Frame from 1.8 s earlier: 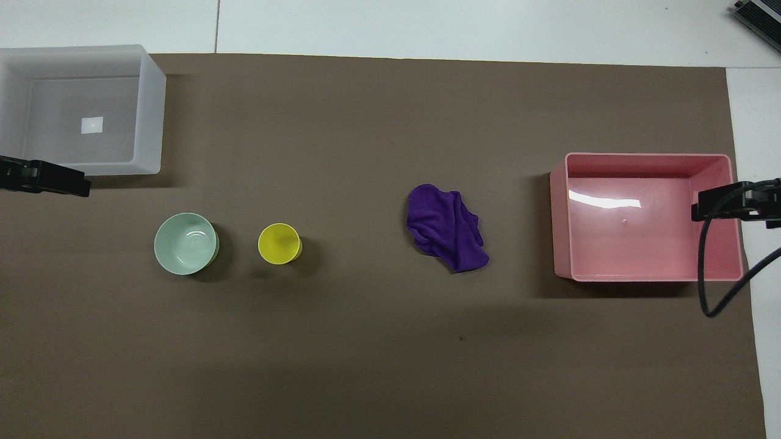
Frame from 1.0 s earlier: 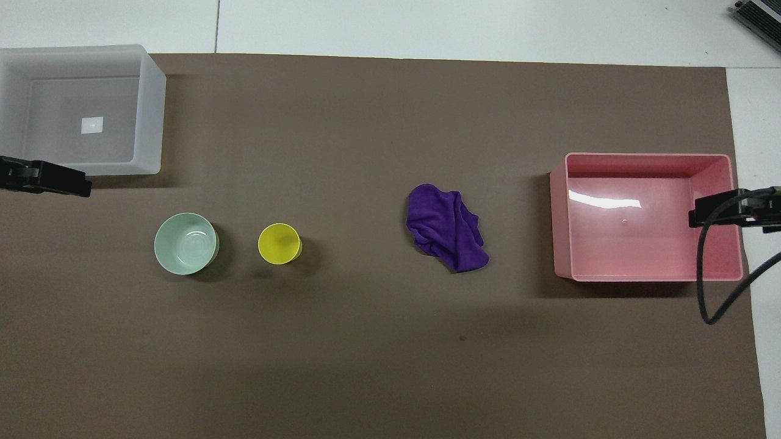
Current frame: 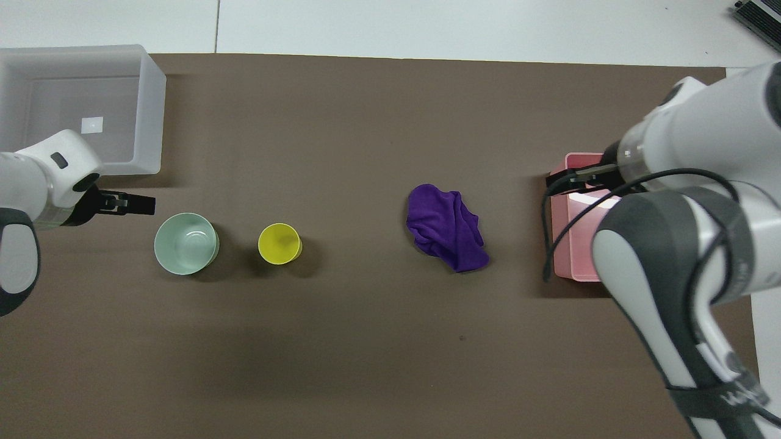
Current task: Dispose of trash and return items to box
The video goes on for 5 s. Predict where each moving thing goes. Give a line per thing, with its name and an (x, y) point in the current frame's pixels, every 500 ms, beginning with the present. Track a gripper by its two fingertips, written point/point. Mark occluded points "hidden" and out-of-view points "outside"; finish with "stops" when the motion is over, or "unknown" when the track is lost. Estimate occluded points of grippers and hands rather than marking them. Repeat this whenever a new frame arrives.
pale green bowl: (185, 243) (185, 243) (187, 234) (175, 216) (133, 173) (93, 120) (82, 95) (88, 104) (85, 110) stops
purple cloth: (447, 227) (447, 227) (447, 227) (448, 227) (454, 227) (474, 221) (522, 205) (628, 207) (647, 215) (635, 219) (629, 220)
robot's left gripper: (149, 205)/(98, 201) (176, 220)/(130, 217) (174, 225)/(144, 223) (155, 222)/(154, 222) (102, 175)/(100, 175) (50, 114)/(49, 115) (49, 95)/(48, 95) (56, 105)/(54, 106) (80, 102)/(39, 104) (129, 127)/(76, 123) (240, 202)/(192, 193)
robot's right gripper: (610, 180)/(554, 189) (509, 180)/(463, 184) (476, 201)/(435, 202) (471, 215)/(436, 217) (456, 218)/(451, 218) (473, 210)/(469, 210) (532, 188)/(527, 187) (648, 187)/(642, 187) (657, 205)/(653, 205) (640, 206)/(636, 206) (657, 195)/(621, 196)

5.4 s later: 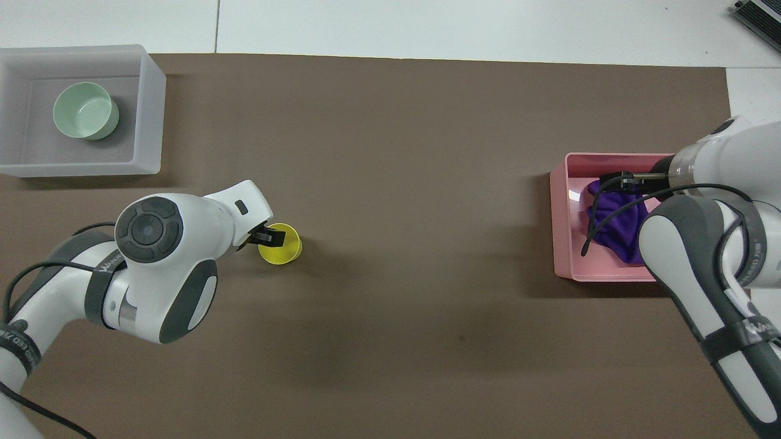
yellow cup: (279, 244) (282, 244) (251, 203) (167, 142) (84, 105) (64, 96) (70, 99) (77, 106) stops
robot's left gripper: (271, 232)/(228, 222) (276, 238)/(263, 238) (245, 208)/(244, 208) (151, 137)/(149, 137) (57, 108)/(55, 108) (41, 96)/(39, 96) (48, 100)/(46, 100) (56, 109)/(55, 110) (63, 103)/(37, 111) (70, 93)/(18, 97) (134, 145)/(78, 139)
robot's right gripper: (652, 190)/(603, 187) (697, 195)/(638, 190) (755, 207)/(688, 199) (772, 218)/(703, 209) (769, 220)/(698, 213) stops

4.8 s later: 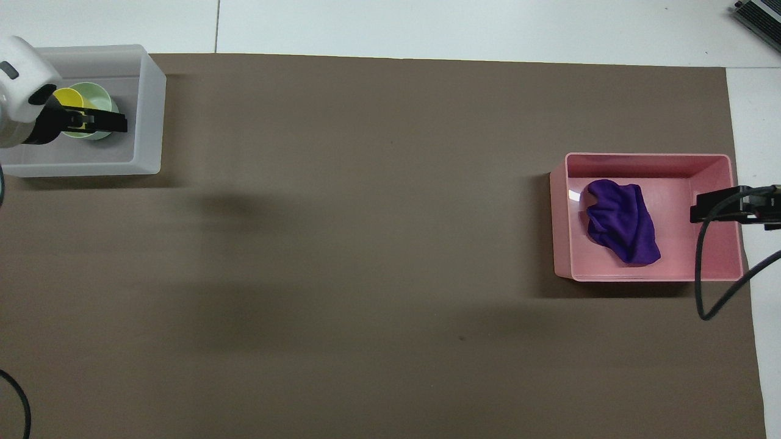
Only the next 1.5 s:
robot's left gripper: (121, 124)/(66, 121) (117, 184)/(55, 177) (99, 195)/(33, 188) (87, 189)/(19, 189)

